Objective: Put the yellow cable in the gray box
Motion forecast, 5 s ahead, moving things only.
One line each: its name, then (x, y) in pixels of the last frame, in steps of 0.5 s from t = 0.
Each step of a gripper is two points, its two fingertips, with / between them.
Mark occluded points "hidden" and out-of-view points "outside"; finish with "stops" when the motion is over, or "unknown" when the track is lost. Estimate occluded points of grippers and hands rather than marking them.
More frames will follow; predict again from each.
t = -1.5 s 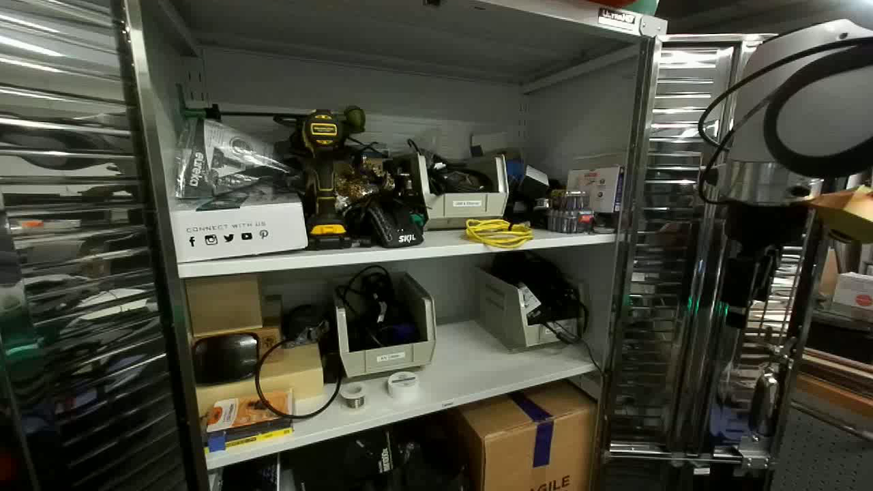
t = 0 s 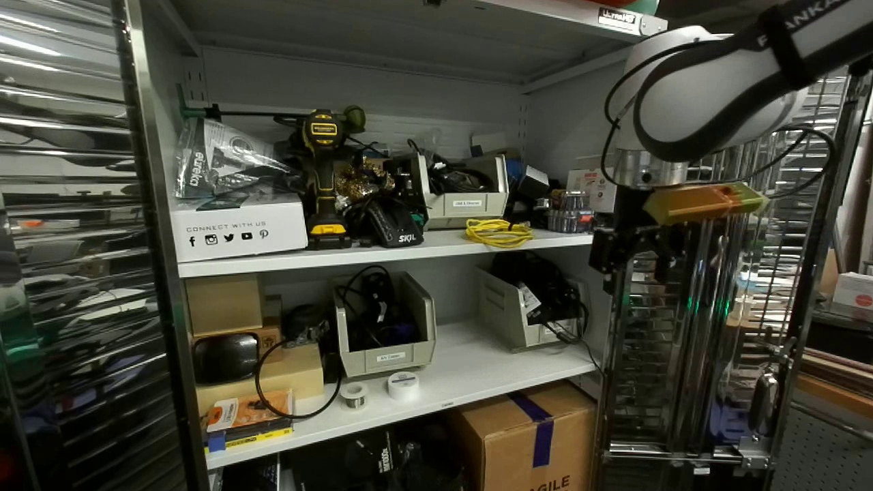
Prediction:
coiled yellow cable: (499, 233) (499, 233) (499, 233) (499, 233) (498, 233) (495, 233) (492, 233) (491, 232) (504, 222) (501, 175) (478, 154)
gripper: (658, 282)/(611, 294) (605, 254)/(555, 251) (556, 236)/(512, 225) (538, 236)/(497, 225) (532, 243)/(498, 236) (533, 241)/(522, 240) (527, 239)/(520, 238) (520, 238)/(513, 236) (536, 234)/(529, 231) (536, 186)/(530, 181) (510, 165)/(505, 161)

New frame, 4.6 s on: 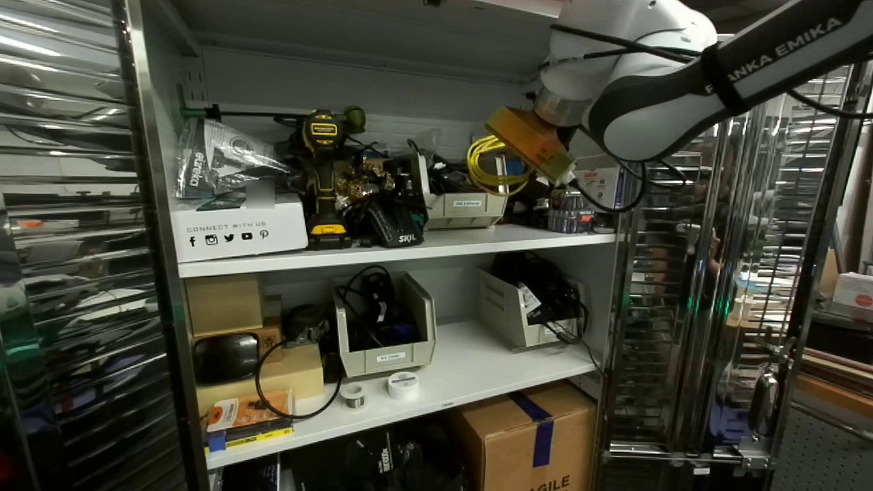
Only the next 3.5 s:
coiled yellow cable: (499, 165) (474, 153) (459, 151) (458, 159) stops
gripper: (532, 179)/(526, 175) (504, 163)/(500, 158) (487, 160)/(483, 155) (482, 171)/(478, 168) (493, 163)/(483, 158) (503, 161)/(474, 149) (501, 162)/(463, 152) (558, 181)/(511, 177)

